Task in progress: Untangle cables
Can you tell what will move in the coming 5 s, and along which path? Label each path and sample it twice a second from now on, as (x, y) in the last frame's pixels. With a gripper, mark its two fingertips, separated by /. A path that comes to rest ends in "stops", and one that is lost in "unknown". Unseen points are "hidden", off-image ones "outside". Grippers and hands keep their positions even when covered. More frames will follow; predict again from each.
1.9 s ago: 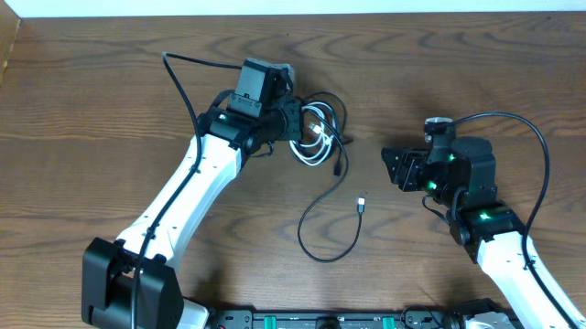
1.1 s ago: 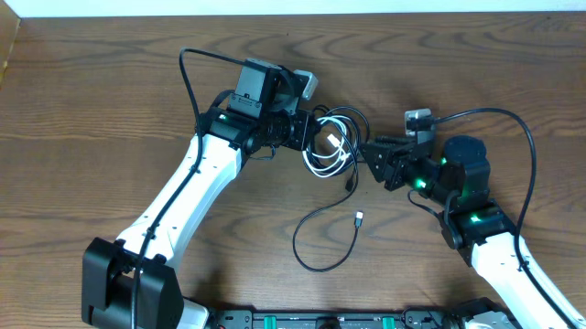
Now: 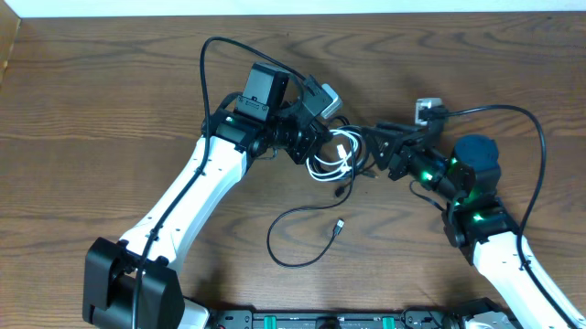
white cable: (335, 155) (350, 172) (340, 173) (339, 175) (342, 177) (343, 191) (342, 183) (343, 165) (350, 154) (359, 154) (355, 154)
black cable: (328, 181) (341, 191) (330, 191) (328, 190) (331, 191) (331, 201) (329, 196) (325, 180) (332, 169) (346, 166) (340, 167)
robot's left gripper: (331, 135)/(332, 137) (351, 151)/(352, 152) (346, 146)/(347, 148) (353, 153)/(353, 154) (356, 154)/(356, 155) (369, 167)/(368, 168) (372, 160)/(371, 162) (380, 139)/(379, 141) (381, 123)/(381, 124) stops
robot's right gripper: (364, 130)/(376, 126) (369, 135)/(384, 129) (360, 147)/(373, 138) (359, 147)/(371, 137) (357, 144)/(370, 132) (359, 130)/(373, 122) (361, 126)/(380, 118) (354, 156)/(372, 150) (371, 143)/(388, 135) (382, 143)/(399, 131) (382, 139)/(399, 126)

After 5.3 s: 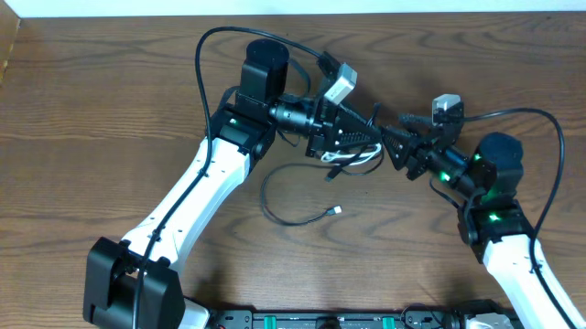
white cable: (352, 154) (340, 146) (353, 159) (364, 171) (359, 167) (353, 161) (342, 158) (333, 155) (325, 131) (343, 153) (346, 164)
black cable: (331, 168) (328, 163) (342, 171) (359, 175) (365, 165) (367, 151) (363, 141) (346, 141) (333, 137) (344, 153) (348, 160)
robot's left gripper: (380, 138)/(379, 140) (366, 130)/(366, 132) (371, 132)/(370, 134) (393, 153)/(392, 154) (387, 132)/(386, 134) (356, 105)/(356, 107) (356, 105)/(355, 106) (356, 94)/(356, 95) (325, 67)/(326, 66) (318, 92)/(319, 90) (309, 100)/(309, 98)
robot's right gripper: (379, 128)/(398, 117) (377, 122)/(398, 109) (374, 141)/(392, 118) (380, 129)/(400, 119) (398, 123)/(423, 122) (421, 126)/(456, 133) (468, 137)/(512, 159) (398, 146)/(433, 154) (370, 167)/(392, 169) (364, 157)/(381, 184) (359, 164)/(370, 202)

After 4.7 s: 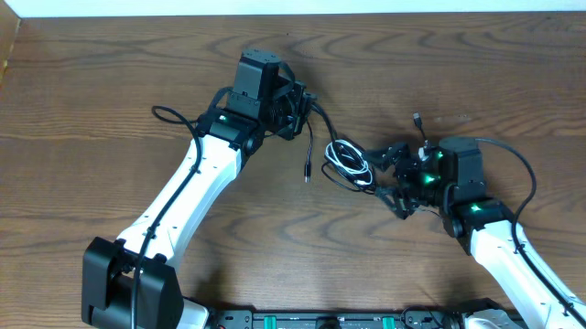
white cable: (350, 162) (343, 165) (342, 172) (342, 172) (343, 172) (344, 172) (345, 172) (348, 168) (355, 158) (353, 146) (336, 131)
black cable: (349, 159) (348, 161) (342, 164) (342, 164) (342, 164) (342, 163) (344, 163) (349, 159) (359, 154) (360, 155) (359, 158)
robot's left gripper: (313, 99)/(313, 98) (307, 106)/(307, 105) (256, 164)/(285, 140) (281, 158)/(317, 156) (315, 152)/(348, 155) (340, 173)/(361, 178) (351, 176)/(353, 177) (354, 145)/(356, 145) (353, 125)/(355, 126) (362, 118)/(364, 118) (333, 85)/(335, 85)
robot's right gripper: (363, 155)/(374, 191) (370, 168)/(381, 206) (377, 166)/(392, 201) (390, 163)/(411, 197) (426, 173)/(448, 210) (430, 180)/(453, 217) (430, 181)/(453, 217) (419, 182)/(444, 216) (385, 172)/(410, 198) (363, 168)/(385, 197) (358, 174)/(379, 201)

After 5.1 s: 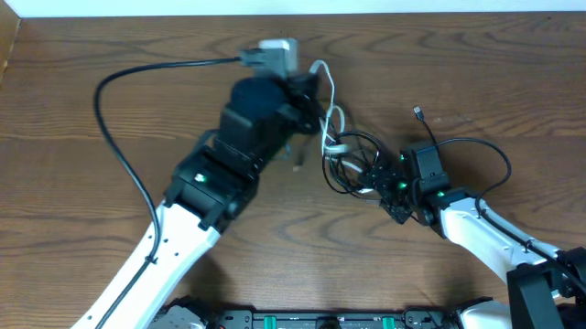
white cable: (333, 128) (327, 123) (329, 140) (331, 157) (335, 153) (340, 149) (342, 147) (334, 150) (335, 150) stops
black cable: (359, 159) (380, 157) (376, 161) (373, 166) (370, 166) (367, 166) (362, 166) (353, 168) stops
robot's left gripper: (315, 76)/(317, 76) (243, 67)/(245, 67) (216, 91)/(218, 90) (307, 122)/(308, 123) (322, 72)/(322, 74) (334, 93)/(334, 94) (348, 106)/(348, 107) (351, 107)/(351, 109) (351, 107)/(351, 109) (352, 102)/(352, 103) (358, 103)/(358, 104)
robot's right gripper: (361, 177)/(381, 202) (409, 173)/(426, 197) (416, 171)/(436, 196) (413, 167)/(436, 193) (412, 167)/(436, 193) (404, 166)/(430, 188) (381, 154)/(392, 156) (333, 149)/(355, 140) (326, 143)/(350, 131) (319, 132)/(339, 120) (331, 125)/(332, 124)

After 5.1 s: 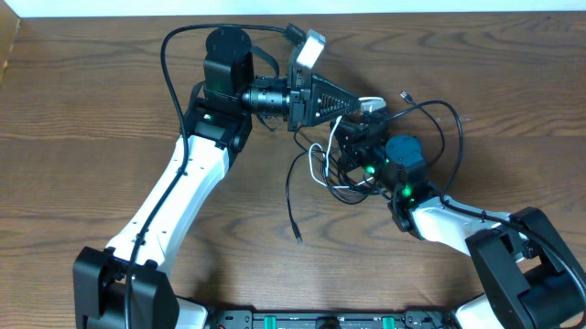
white cable: (337, 146) (347, 151) (357, 157) (365, 162) (367, 169) (369, 176) (370, 179) (370, 179) (370, 179) (366, 150) (336, 110)
black cable: (353, 168) (357, 170) (360, 172) (363, 174) (364, 173) (366, 173) (366, 173) (366, 173) (366, 173) (366, 157) (353, 153)
robot's left gripper: (358, 103)/(358, 104) (351, 93)/(351, 94) (344, 92)/(345, 92) (370, 152)/(381, 157) (316, 145)/(346, 155) (312, 160)/(334, 167) (317, 161)/(330, 165) (320, 160)/(329, 163) (326, 160)/(328, 161) (336, 113)/(337, 114) (310, 59)/(312, 60)
robot's right gripper: (333, 124)/(333, 124) (331, 136)/(350, 129) (349, 140)/(373, 136) (413, 123)/(443, 134) (411, 135)/(439, 148) (397, 140)/(425, 151) (395, 141)/(423, 152) (395, 144)/(423, 155) (394, 145)/(422, 156) (383, 150)/(406, 159) (361, 161)/(384, 166)

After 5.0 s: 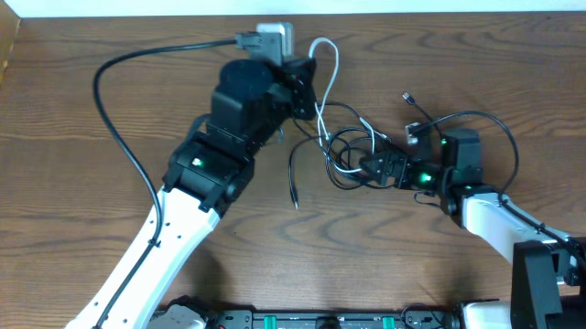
white cable: (336, 110) (278, 86) (289, 107) (295, 122) (277, 117) (282, 120) (313, 141) (321, 150) (315, 150) (312, 149) (310, 149)
black cable: (353, 153) (319, 130) (309, 136) (302, 142) (297, 139) (295, 141) (356, 158) (381, 166) stops
robot's left gripper: (310, 59)/(312, 60) (222, 31)/(224, 31) (276, 67)/(277, 66) (279, 92)/(280, 92) (249, 87)/(251, 86) (249, 97)/(250, 97) (249, 98)/(250, 97) (242, 108)/(243, 108) (237, 110)/(238, 109) stops
robot's right gripper: (361, 161)/(384, 166) (369, 166)/(390, 172) (382, 158)/(406, 167) (346, 146)/(364, 146) (297, 158)/(323, 152) (311, 144)/(313, 144) (397, 169)/(397, 169) (401, 153)/(431, 160) (340, 128)/(372, 124) (295, 136)/(323, 120) (285, 149)/(302, 137)

